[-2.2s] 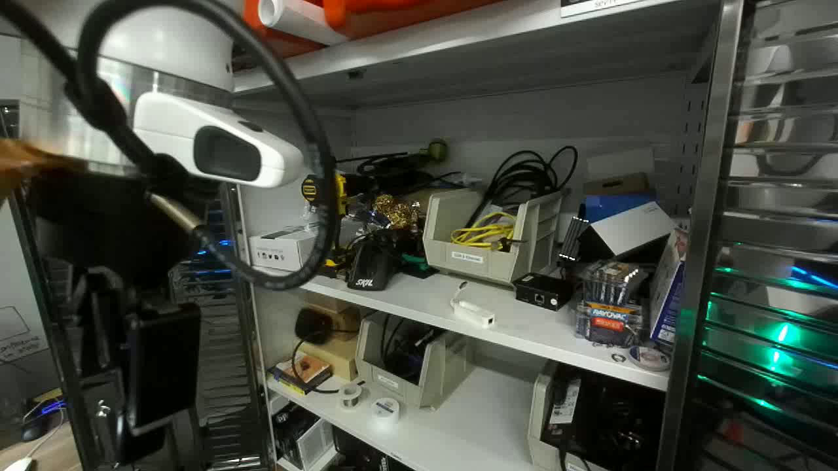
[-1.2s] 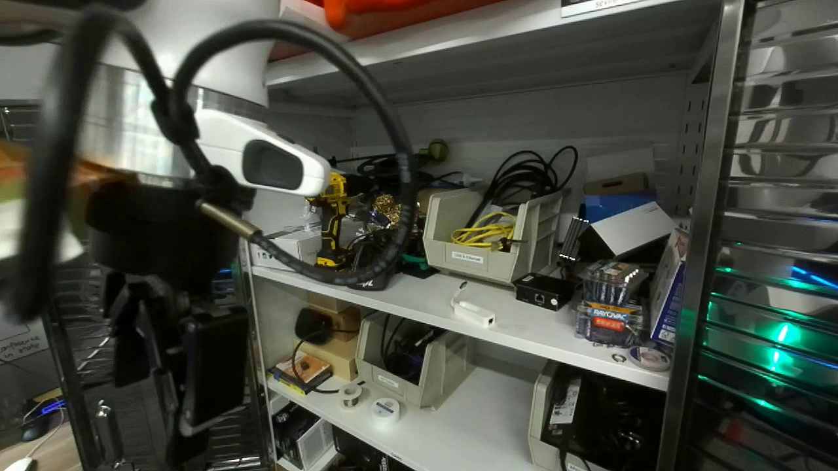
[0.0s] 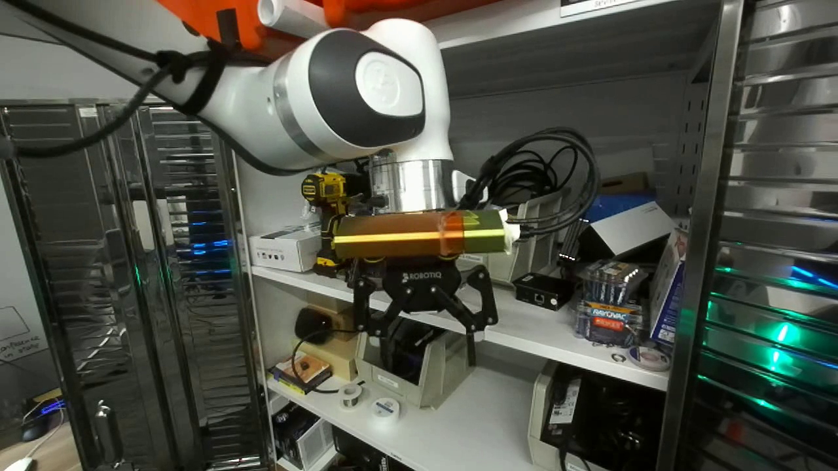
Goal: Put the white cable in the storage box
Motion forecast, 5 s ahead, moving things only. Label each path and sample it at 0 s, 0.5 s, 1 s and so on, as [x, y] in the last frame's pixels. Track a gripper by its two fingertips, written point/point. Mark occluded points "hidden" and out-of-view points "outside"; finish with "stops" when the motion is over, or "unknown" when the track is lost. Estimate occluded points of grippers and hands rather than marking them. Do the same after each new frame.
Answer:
white adapter cable: hidden [473, 311] [473, 311] [473, 311] [473, 311] [473, 311] [473, 311] [471, 311] [470, 311] [475, 305] [458, 300]
gripper: [468, 366]/[390, 369] [485, 303]/[426, 323] [476, 289]/[426, 309] [490, 294]/[448, 316] [495, 305]/[457, 327] [488, 304]/[452, 322] [489, 311]/[452, 326] [489, 316]/[459, 328] [481, 320]/[470, 325] [496, 315]/[483, 321] [466, 307]/[451, 313]

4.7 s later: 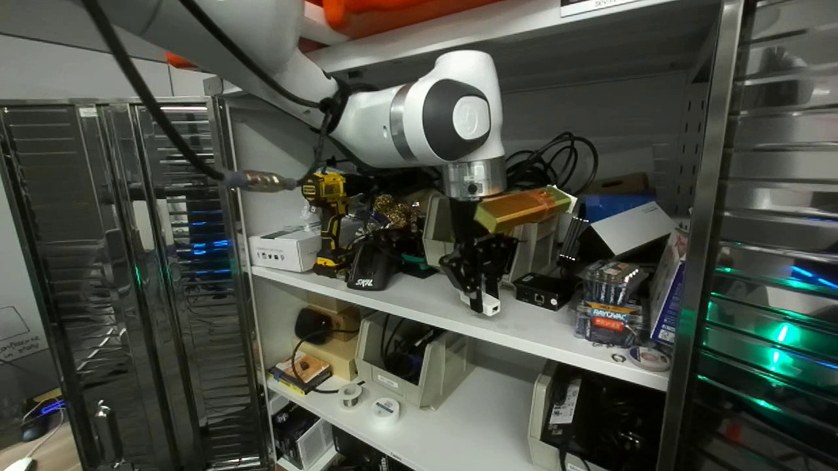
white adapter cable: [479, 298] [439, 302] [414, 315] [412, 297] hidden [481, 166] [487, 169] hidden hidden hidden hidden
gripper: [492, 305]/[479, 311] [447, 311]/[430, 317] [427, 335]/[407, 338] [425, 295]/[408, 294] [452, 235]/[437, 234] [478, 200]/[464, 198] [497, 192]/[485, 191] [506, 199]/[478, 195] [499, 197]/[462, 191] [503, 217]/[462, 206] [491, 306]/[444, 284]

